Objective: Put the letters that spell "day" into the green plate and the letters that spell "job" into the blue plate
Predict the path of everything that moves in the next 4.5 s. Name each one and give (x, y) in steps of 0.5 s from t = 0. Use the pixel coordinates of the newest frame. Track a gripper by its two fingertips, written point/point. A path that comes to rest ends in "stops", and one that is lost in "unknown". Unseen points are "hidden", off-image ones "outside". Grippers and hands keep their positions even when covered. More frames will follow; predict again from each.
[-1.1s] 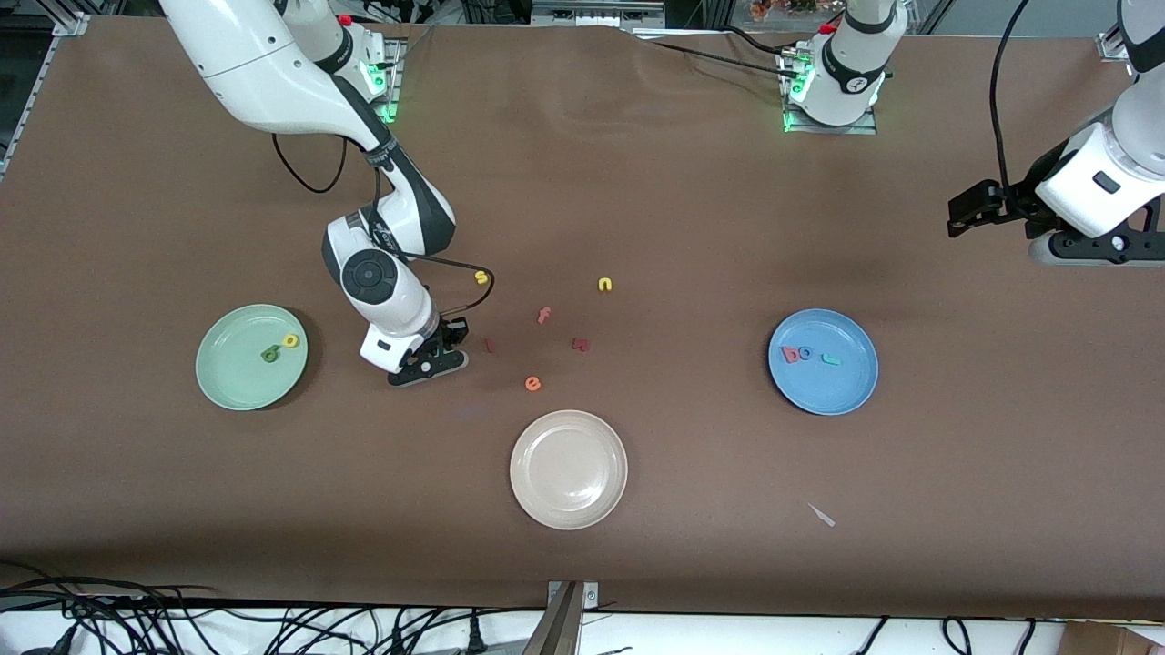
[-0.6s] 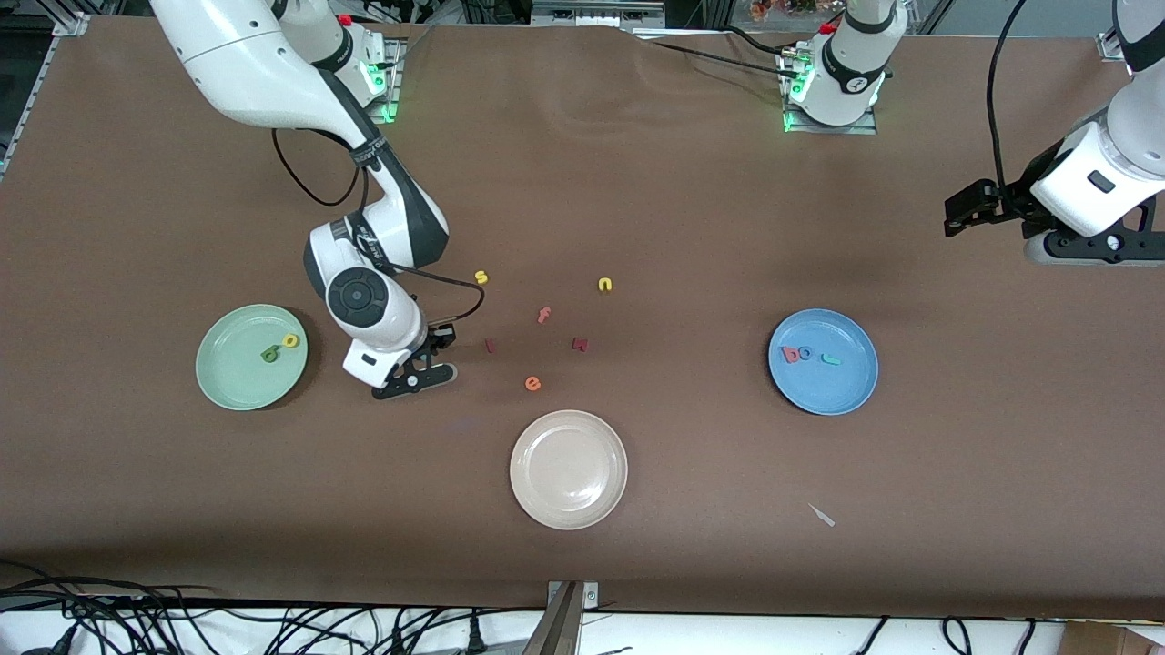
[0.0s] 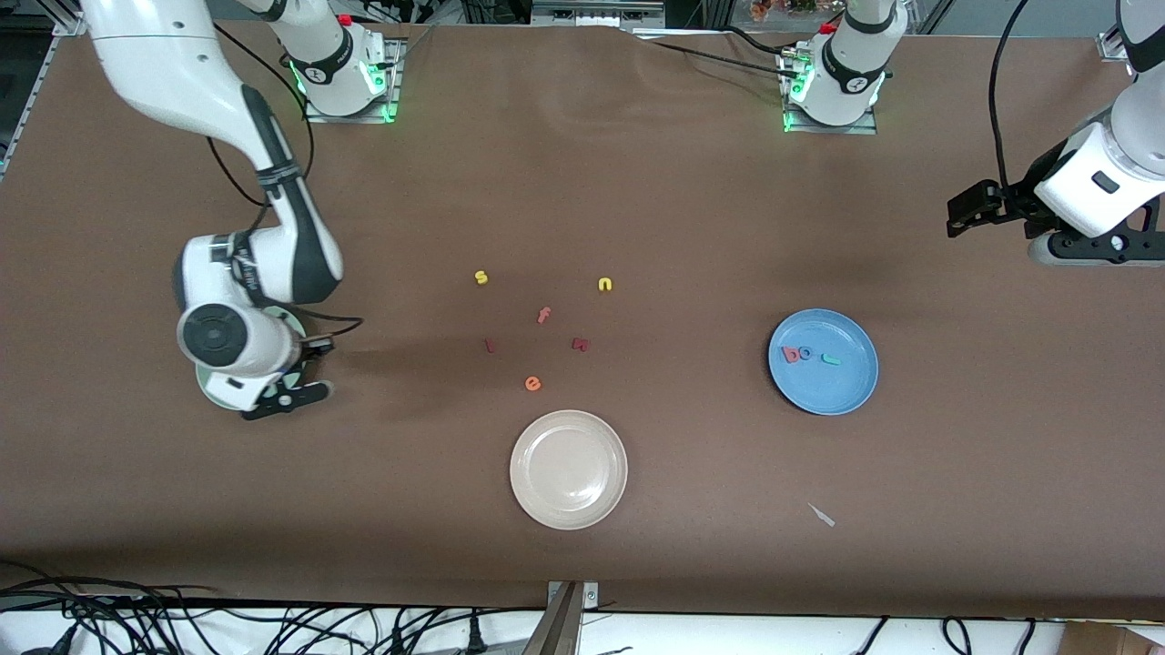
robot's right gripper: (301, 360)/(315, 356) (242, 361)/(262, 355) (243, 367)/(294, 348) (252, 332)/(307, 308) (212, 268)/(275, 244) (186, 227)/(257, 213) (146, 218)/(219, 209) (136, 216)/(209, 207) stops

